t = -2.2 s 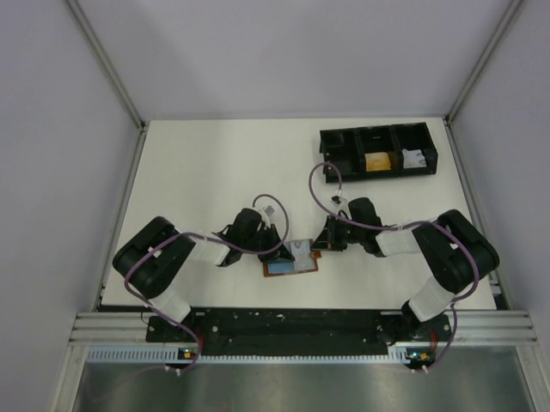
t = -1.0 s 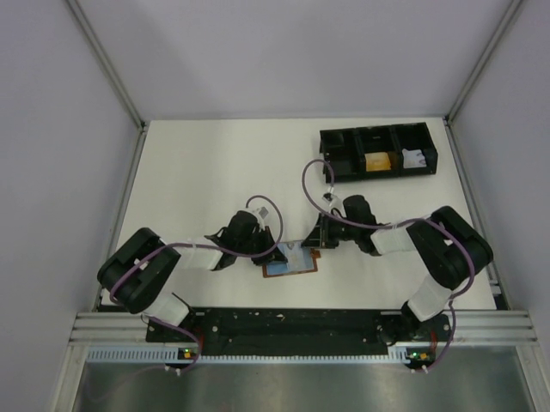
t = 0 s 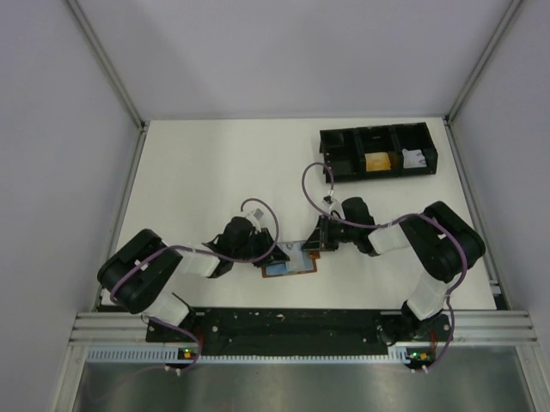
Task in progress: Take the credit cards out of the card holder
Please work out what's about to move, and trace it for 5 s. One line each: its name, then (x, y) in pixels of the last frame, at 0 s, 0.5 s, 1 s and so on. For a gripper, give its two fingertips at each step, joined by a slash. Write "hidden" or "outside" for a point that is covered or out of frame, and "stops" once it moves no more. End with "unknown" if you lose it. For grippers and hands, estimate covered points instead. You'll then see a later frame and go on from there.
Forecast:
white credit card: (294, 257) (289, 256) (280, 252) (281, 249) (288, 249) (294, 238) (332, 192) (397, 157) (416, 152) (414, 156) (413, 158)
robot's left gripper: (286, 260)/(289, 259) (280, 259)/(280, 259) (270, 255)/(270, 255) (275, 251)/(275, 251) (281, 252)/(281, 252) (277, 245)/(281, 247) (219, 194)/(247, 197) (193, 197)/(226, 200) (189, 197)/(222, 200) stops
robot's right gripper: (302, 248)/(302, 248) (304, 246)/(304, 246) (307, 242)/(307, 242) (299, 237)/(304, 235) (295, 245)/(296, 243) (294, 240)/(294, 240) (336, 190)/(336, 190) (407, 149)/(407, 149) (426, 140)/(426, 140) (416, 154)/(416, 154) (416, 150)/(422, 157)

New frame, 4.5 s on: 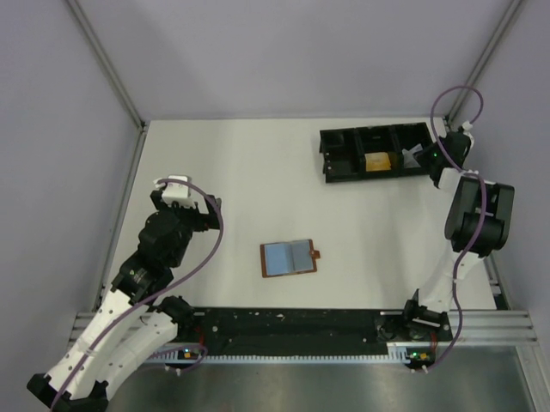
robot's left gripper: (187, 197)/(220, 199) (188, 197)/(221, 200) (193, 198)/(225, 201) (197, 199)/(229, 203) (198, 199)/(230, 203) (224, 207)/(252, 213) (250, 245)/(273, 245) (257, 268)/(276, 269) (265, 268)/(273, 268) (269, 268)/(271, 268) (272, 268)/(273, 268)
robot's right gripper: (415, 154)/(415, 154) (418, 148)/(425, 155) (421, 141)/(432, 148) (409, 154)/(412, 156) (414, 158)/(416, 159) (381, 148)/(385, 150) (313, 219)/(320, 220) (307, 241)/(315, 241) (305, 249)/(314, 249) (303, 249)/(311, 250) (290, 253)/(297, 254)

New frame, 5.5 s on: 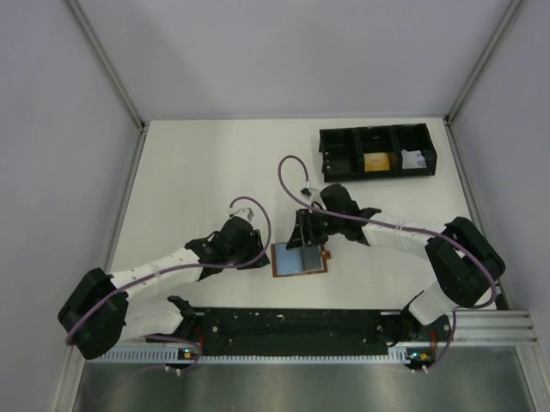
black credit card: (311, 257) (311, 257) (311, 257) (310, 256) (308, 256) (305, 256) (292, 259) (290, 258) (291, 258) (290, 258) (293, 255)
robot's left gripper: (259, 263)/(269, 261) (279, 256)/(287, 255) (284, 264)/(287, 264) (286, 265)/(289, 265) (287, 265)/(289, 265) (283, 266)/(285, 266) (275, 259)/(278, 259) (277, 257)/(280, 257) (283, 261)/(285, 260) stops
robot's right gripper: (287, 247)/(295, 246) (308, 243)/(318, 243) (311, 248)/(321, 247) (306, 248)/(314, 247) (301, 246)/(304, 246) (296, 249)/(299, 249) (286, 252)/(290, 252) (291, 245)/(296, 245) (299, 253)/(303, 253) (296, 254)/(298, 255) (302, 253)/(302, 253)

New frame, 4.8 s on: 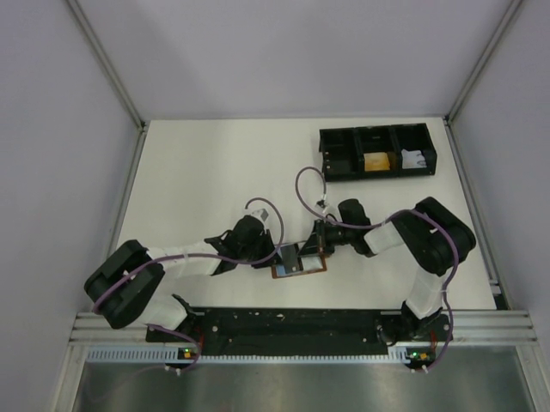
black credit card: (290, 258) (300, 247) (309, 235) (320, 218) (340, 178) (350, 148) (337, 155) (337, 161) stops
robot's left gripper: (282, 262)/(282, 262) (281, 261)/(281, 261) (280, 261)/(280, 261) (268, 245)/(283, 242) (219, 193)/(248, 191) (184, 196)/(217, 192) (173, 193)/(207, 188) (173, 193)/(207, 188) (173, 193)/(207, 188) (168, 193)/(202, 187) (149, 196)/(182, 185)
robot's right gripper: (298, 255)/(298, 255) (304, 252)/(304, 252) (319, 242)/(319, 242) (325, 218)/(325, 218) (351, 184)/(351, 184) (357, 150)/(357, 150) (343, 147)/(343, 147) (334, 154)/(335, 157) (334, 154)/(345, 169) (392, 140)/(414, 158) (442, 172)/(476, 188)

